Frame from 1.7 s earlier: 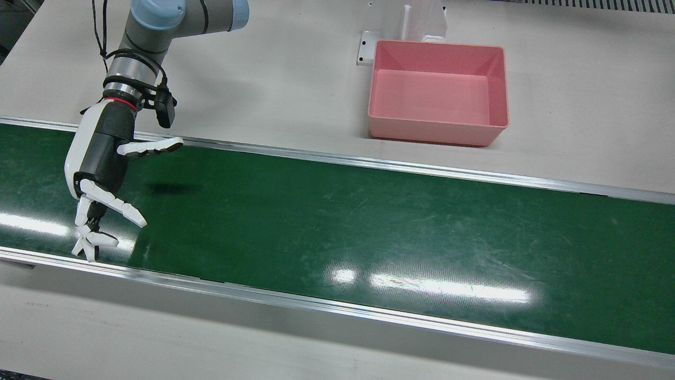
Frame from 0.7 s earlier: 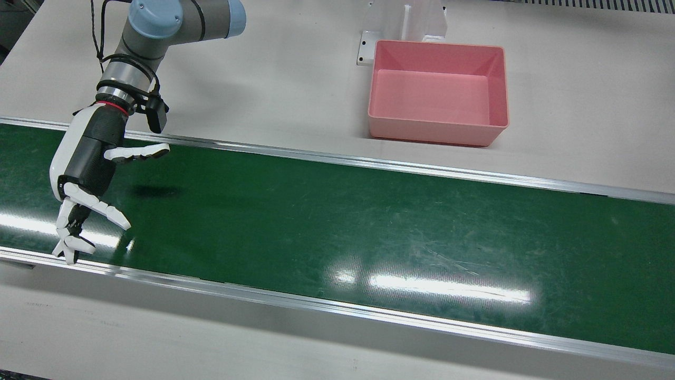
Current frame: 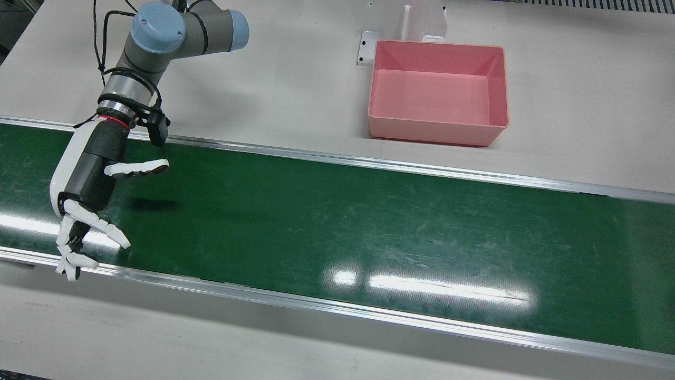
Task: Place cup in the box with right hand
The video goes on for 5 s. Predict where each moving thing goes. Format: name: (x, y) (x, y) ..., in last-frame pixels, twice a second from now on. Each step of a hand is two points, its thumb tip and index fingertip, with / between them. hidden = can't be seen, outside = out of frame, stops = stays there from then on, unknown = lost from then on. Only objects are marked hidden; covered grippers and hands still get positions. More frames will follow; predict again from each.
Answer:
blue plastic cup: hidden (673, 291) (650, 286) (621, 278) (589, 271) (551, 265) (513, 259) (476, 254) (440, 248) (403, 243) (367, 238)
white five-fingered robot hand: (168, 164)/(129, 246) (171, 164)/(128, 250) (148, 159)/(102, 247) (116, 152)/(67, 242) (93, 149)/(43, 240) (95, 153)/(48, 245) (98, 156)/(54, 249) (118, 157)/(74, 251) (124, 160)/(81, 252) (132, 162)/(89, 254) (142, 164)/(98, 256)

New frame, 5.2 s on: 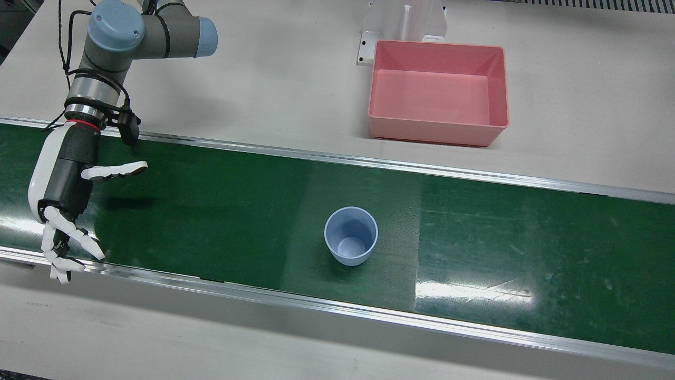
blue plastic cup: (351, 235) (317, 231) (282, 226) (250, 222) (218, 217) (186, 213) (161, 208) (136, 204) (125, 186) (145, 139) (165, 92)
white five-fingered robot hand: (147, 165)/(102, 258) (151, 165)/(107, 258) (156, 165)/(111, 259) (160, 165)/(116, 258) (163, 165)/(121, 257) (165, 166)/(127, 255) (161, 165)/(126, 249) (157, 163)/(126, 244) (160, 149)/(132, 225) (181, 104)/(153, 178) (201, 59)/(175, 131)

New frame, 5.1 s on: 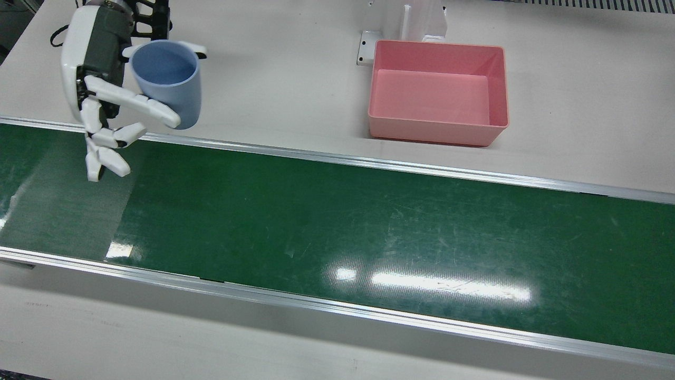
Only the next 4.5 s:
blue plastic cup: (169, 83) (249, 76) (330, 69) (409, 61) (414, 59) (418, 56) (432, 74) (444, 95) (443, 110) (443, 117)
white five-fingered robot hand: (205, 51)/(178, 122) (276, 45)/(261, 111) (348, 40)/(345, 99) (418, 35)/(426, 88) (423, 30)/(429, 88) (427, 25)/(433, 88) (424, 38)/(432, 87) (409, 41)/(420, 82) (370, 14)/(382, 72) (287, 7)/(289, 85)

